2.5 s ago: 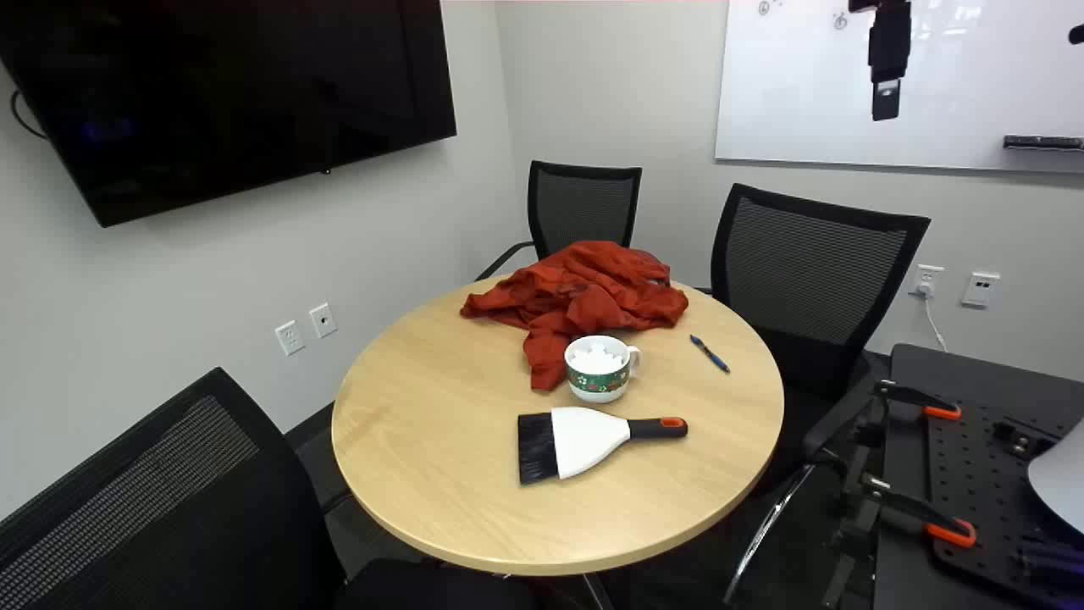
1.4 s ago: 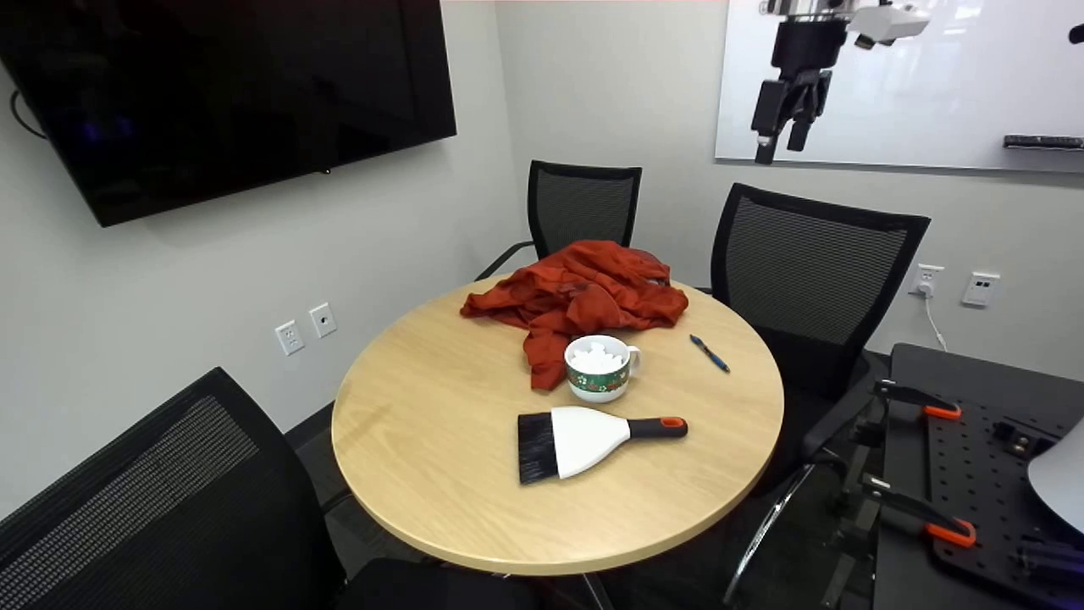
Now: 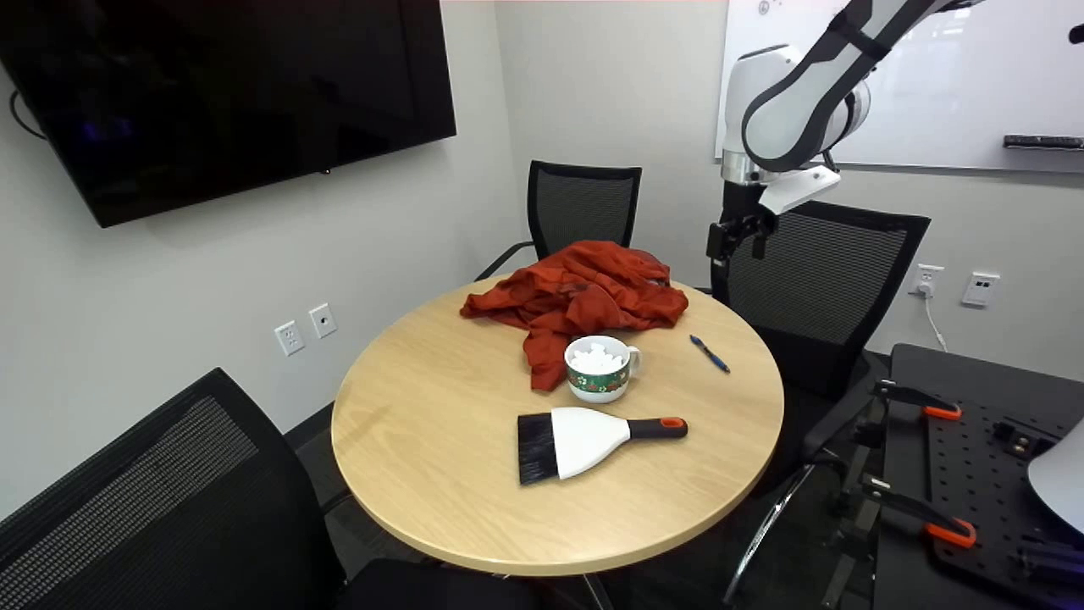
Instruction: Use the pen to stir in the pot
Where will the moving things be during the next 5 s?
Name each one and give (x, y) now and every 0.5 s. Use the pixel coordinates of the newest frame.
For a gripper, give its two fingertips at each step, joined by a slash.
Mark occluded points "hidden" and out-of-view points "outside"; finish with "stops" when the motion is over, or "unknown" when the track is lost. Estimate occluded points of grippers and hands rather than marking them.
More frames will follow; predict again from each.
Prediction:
blue pen: (710, 354) (710, 354) (710, 354) (710, 354) (710, 354) (709, 354) (706, 356) (702, 342) (692, 313) (676, 305) (666, 307)
gripper: (755, 258)/(724, 275) (735, 302)/(702, 316) (719, 320)/(686, 333) (713, 325)/(679, 337) (712, 330)/(678, 342) (712, 337)/(683, 346) (697, 340)/(688, 343) (693, 333)/(687, 335) (684, 294)/(677, 296) (660, 280)/(653, 281) (660, 282)/(653, 282)

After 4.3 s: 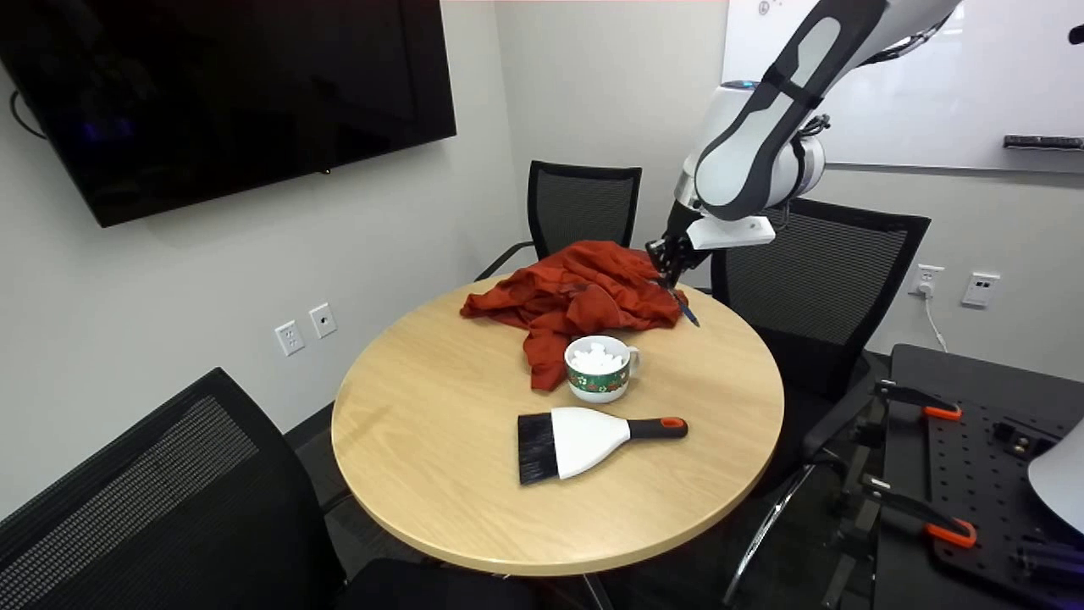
blue pen: (683, 303) (668, 306) (664, 307) (643, 300) (619, 292) (614, 296) (610, 310) (597, 326) (587, 343) (586, 353) (595, 343)
gripper: (670, 283)/(663, 284) (660, 281)/(652, 282) (660, 284)/(652, 284) (643, 273)/(635, 273) (613, 253)/(605, 253) (618, 262)/(610, 263) (610, 274)/(602, 276) (596, 288)/(588, 290) (582, 304)/(574, 306) (577, 323)/(570, 326) (590, 304)/(583, 306)

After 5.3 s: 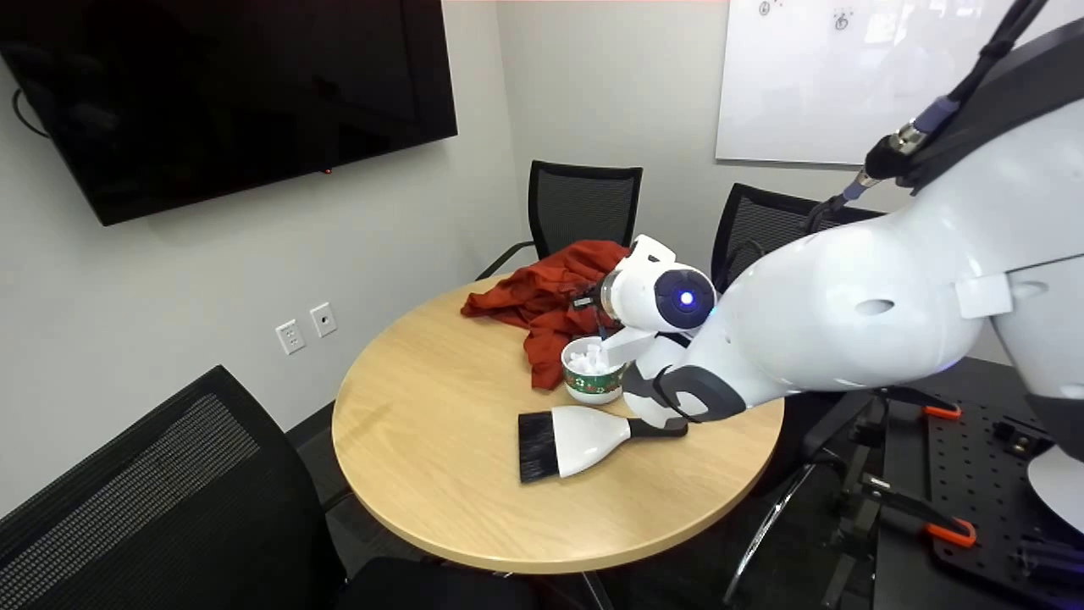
blue pen: (601, 332) (586, 342) (570, 352) (575, 351) (592, 344) (595, 341) (576, 342) (582, 321) (639, 288) (708, 285) (735, 317)
gripper: (596, 289)/(589, 291) (586, 298)/(579, 300) (565, 308)/(557, 310) (559, 321)/(551, 323) (583, 307)/(576, 310) (593, 299)/(586, 301) (568, 308)/(560, 310) (579, 274)/(570, 276) (635, 254)/(627, 257) (703, 254)/(695, 256) (730, 292)/(722, 293)

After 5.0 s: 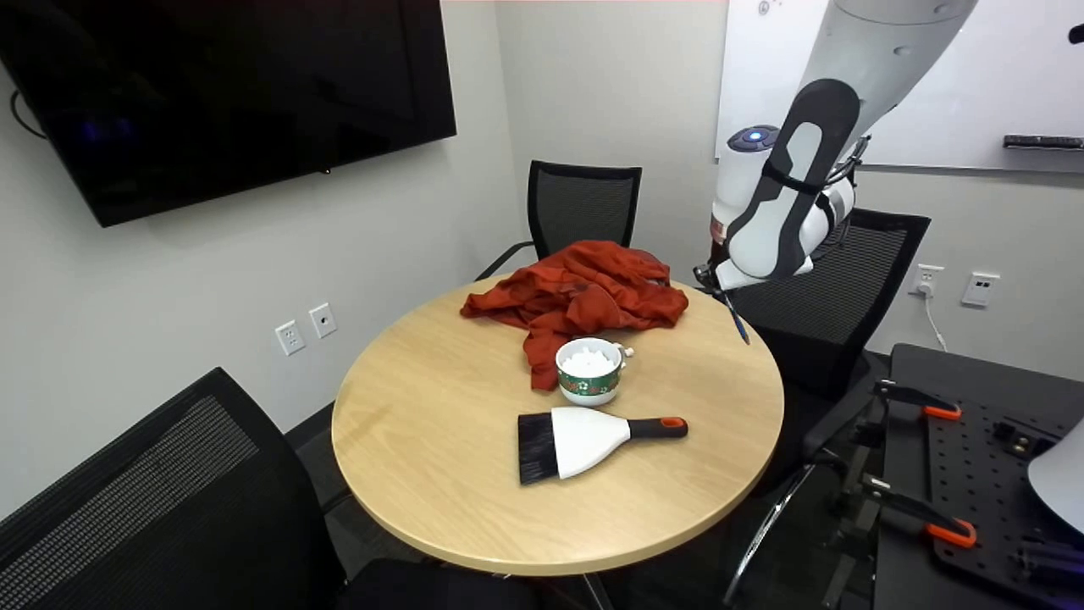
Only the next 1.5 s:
blue pen: (735, 317) (729, 345) (715, 365) (713, 380)
gripper: (730, 292)/(722, 293) (729, 329)/(720, 330) (722, 333)/(707, 333) (730, 333)/(691, 334)

